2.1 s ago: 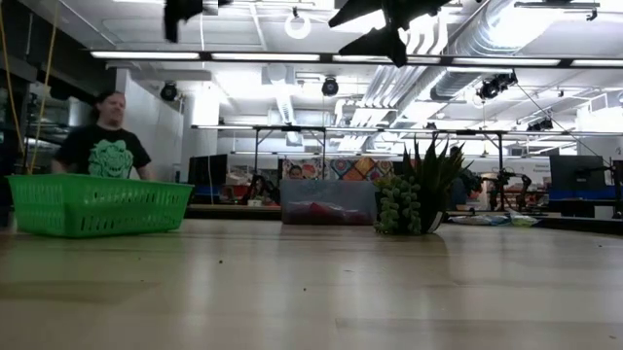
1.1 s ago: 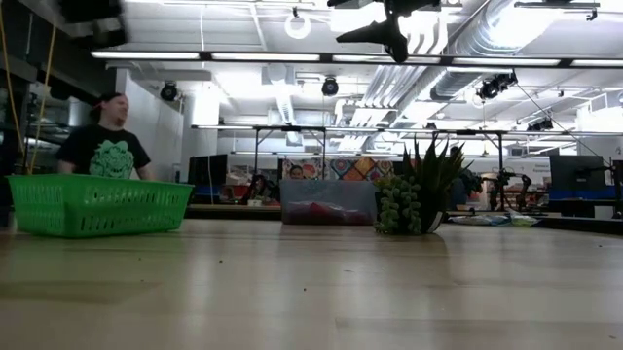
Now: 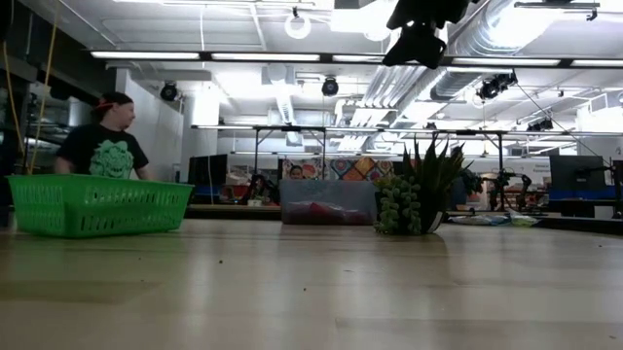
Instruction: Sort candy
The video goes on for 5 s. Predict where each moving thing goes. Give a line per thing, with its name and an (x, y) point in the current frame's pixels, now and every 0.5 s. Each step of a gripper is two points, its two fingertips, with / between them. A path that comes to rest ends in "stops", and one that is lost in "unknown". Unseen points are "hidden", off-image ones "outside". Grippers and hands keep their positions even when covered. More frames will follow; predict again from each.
white candy packet: hidden hidden (195, 1) (176, 44) (114, 118) (107, 152) hidden hidden hidden hidden hidden
robot's left gripper: outside outside (66, 3)/(66, 3) (219, 30)/(219, 30) (118, 117)/(118, 117) (97, 171)/(97, 171) (86, 197)/(86, 197) (83, 189)/(97, 189) (158, 106)/(173, 94) outside outside
robot's right gripper: (388, 33)/(386, 66) (388, 36)/(387, 67) (383, 36)/(382, 66) (347, 6)/(354, 42) (345, 26)/(357, 55) (351, 36)/(362, 62) (358, 45)/(368, 69) (360, 48)/(370, 71) (359, 46)/(369, 70) outside outside

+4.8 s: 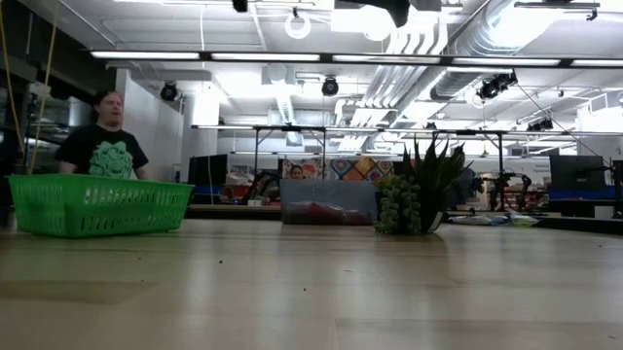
blue and white candy bar: (471, 220) (471, 220) (471, 220) (471, 220) (471, 220) (471, 220) (471, 220) (471, 220) (466, 209) (456, 161) (406, 12)
robot's right gripper: outside outside/(345, 14) (426, 140)/(447, 141) (447, 194)/(470, 193) (456, 197)/(479, 193) (468, 201)/(495, 199) (471, 222)/(497, 219) (473, 223)/(492, 221) (480, 227)/(481, 226) (457, 155)/(457, 155) (411, 23)/(411, 23)

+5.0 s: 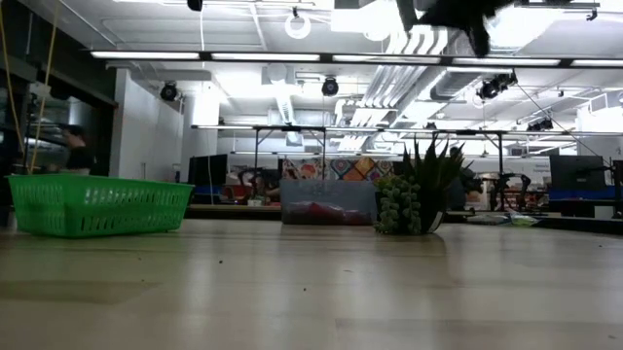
blue and white candy bar: (406, 12) hidden hidden hidden hidden (144, 106) (115, 185) hidden hidden hidden hidden
robot's left gripper: outside outside outside outside outside (168, 95)/(168, 95) (125, 180)/(125, 180) (118, 178)/(131, 178) (189, 48)/(200, 24) outside outside
robot's right gripper: (411, 23)/(411, 23) outside outside outside outside/(337, 12) (379, 43)/(390, 58) (382, 50)/(393, 64) (385, 53)/(396, 67) (384, 51)/(394, 65) outside/(361, 2) outside

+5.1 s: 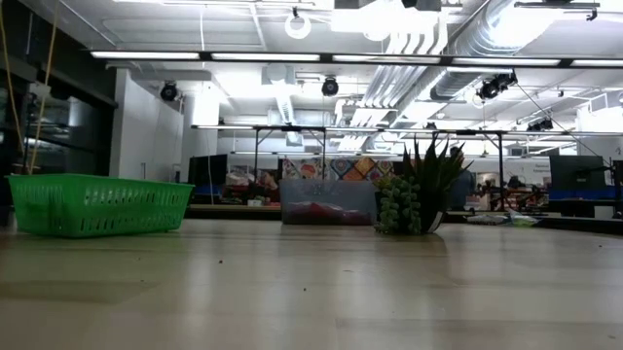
silvery candy packet: hidden hidden hidden hidden hidden hidden hidden hidden hidden (228, 30) (137, 126)
robot's left gripper: outside (49, 37)/(61, 1) outside outside outside outside outside outside outside (238, 27)/(238, 26) (154, 126)/(154, 126)
robot's right gripper: outside outside/(367, 6) outside/(367, 7) outside/(367, 8) outside/(368, 9) outside/(366, 6) outside outside outside outside/(363, 4) outside/(367, 11)

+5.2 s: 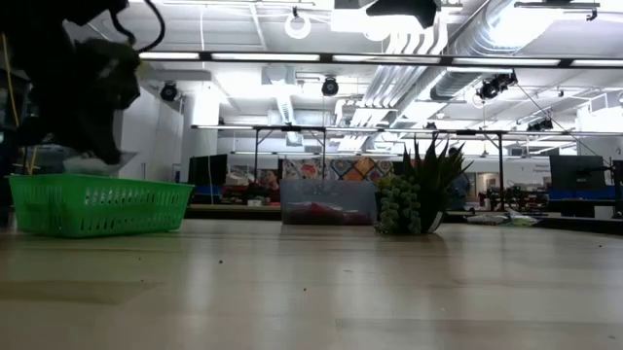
robot's left gripper: (113, 164)/(113, 164) (110, 190)/(113, 189) (111, 161)/(124, 148) outside outside outside (246, 13)/outside (237, 39)/(243, 27) (224, 63)/(231, 54) stops
robot's right gripper: outside/(368, 15) outside/(370, 19) outside/(370, 20) outside/(371, 21) outside/(362, 2) outside (391, 118)/(408, 123) (448, 184)/(463, 181) (469, 211)/(485, 204) (471, 216)/(485, 214) (478, 215)/(479, 215)

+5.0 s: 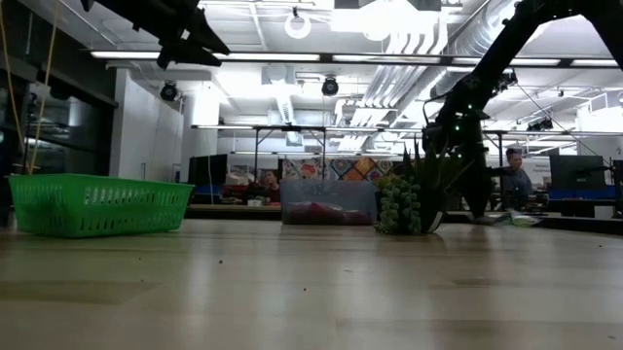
robot's left gripper: (221, 64)/(229, 54) (213, 45)/(219, 36) (212, 49)/(217, 42) (211, 52)/(217, 44) (211, 52)/(217, 44) (211, 52)/(217, 43) (211, 52)/(217, 43) (211, 52)/(216, 44) (210, 45)/(215, 37) (226, 22)/(228, 6) outside
robot's right gripper: (478, 215)/(479, 215) (442, 142)/(442, 142) (472, 178)/(480, 178) (481, 210)/(502, 207) (481, 215)/(501, 210) (479, 213)/(501, 210) (479, 223)/(501, 219) (495, 224)/(496, 224) (457, 155)/(457, 155) (385, 74)/(385, 74) (377, 11)/(377, 11)

